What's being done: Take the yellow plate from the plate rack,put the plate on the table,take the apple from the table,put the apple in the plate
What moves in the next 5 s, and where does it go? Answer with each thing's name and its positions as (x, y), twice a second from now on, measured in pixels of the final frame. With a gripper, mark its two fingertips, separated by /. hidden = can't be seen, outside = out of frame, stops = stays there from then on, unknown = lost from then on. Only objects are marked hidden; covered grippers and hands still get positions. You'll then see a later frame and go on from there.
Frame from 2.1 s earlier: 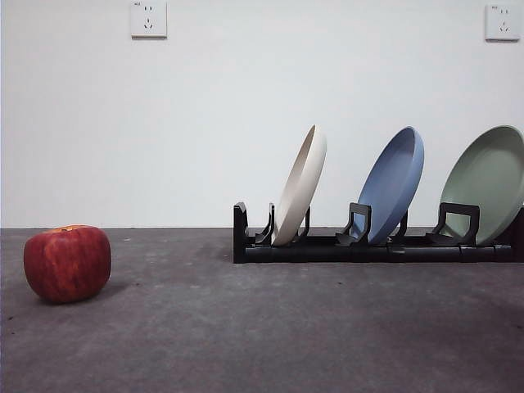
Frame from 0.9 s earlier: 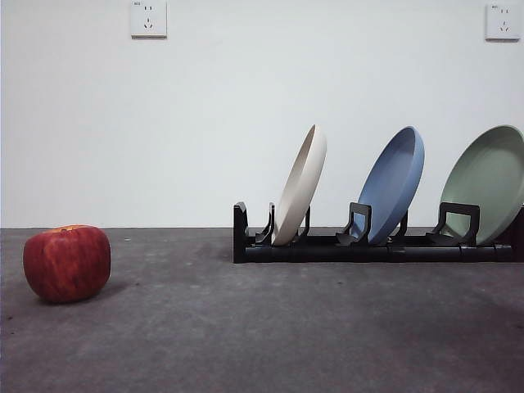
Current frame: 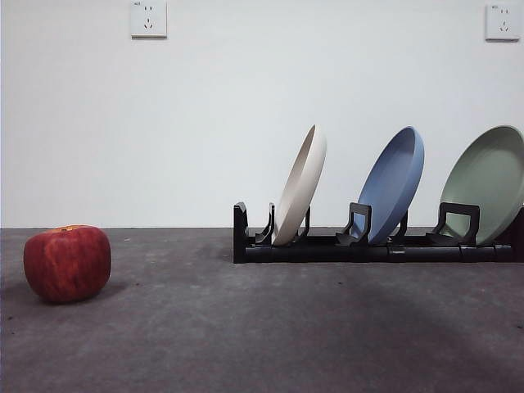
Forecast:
pale yellow plate: (300, 186) (300, 186) (300, 186) (300, 186) (300, 186) (300, 186) (300, 186) (302, 164) (300, 92) (290, 24) (266, 28)
left gripper: outside (76, 46)/(112, 0) (155, 49)/(192, 0) (216, 80)/(254, 34) (270, 131)/(310, 88) (287, 159)/(332, 126) (307, 149)/(325, 137) (319, 126)/(323, 123) (316, 70)/(321, 67) outside outside
right gripper: outside outside (475, 0)/(501, 57) (465, 0)/(492, 45) (449, 0)/(478, 25) (450, 0)/(479, 25) (454, 0)/(485, 29) stops

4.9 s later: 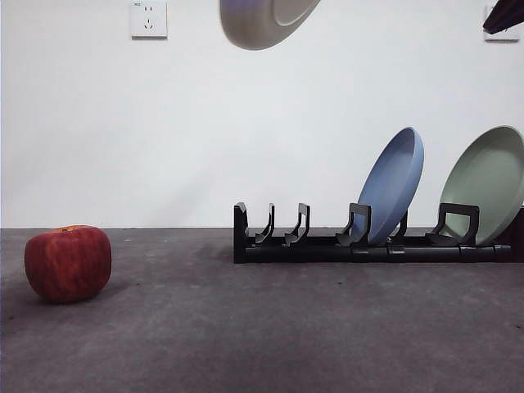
pale yellow plate: (277, 0) (241, 98) (230, 257) (225, 312) stops
red apple: (67, 264) (67, 264) (67, 264) (67, 264) (67, 264) (67, 264) (67, 264) (67, 264) (71, 263) (109, 190) (179, 133)
left gripper: outside (267, 34)/(274, 41) (253, 247)/(255, 257) (262, 324)/(263, 336) (244, 70)/(266, 0) outside outside outside outside outside outside
right gripper: (454, 0)/(484, 29) (454, 0)/(484, 29) (454, 0)/(484, 29) (454, 0)/(484, 29) (445, 0)/(477, 31) (236, 19)/(291, 78) (64, 119)/(141, 159) (19, 206)/(119, 222) (14, 266)/(112, 265) (62, 212)/(147, 209) (131, 160)/(214, 152)

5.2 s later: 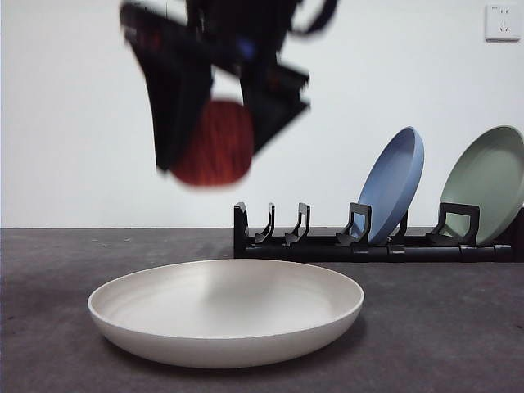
red apple: (210, 142) (224, 241) (217, 250) (222, 275) (217, 275) stops
right gripper: (162, 171)/(246, 158) (175, 273)/(261, 248) (170, 278)/(256, 258) (174, 308)/(262, 288) (178, 276)/(272, 268) outside outside outside outside outside outside

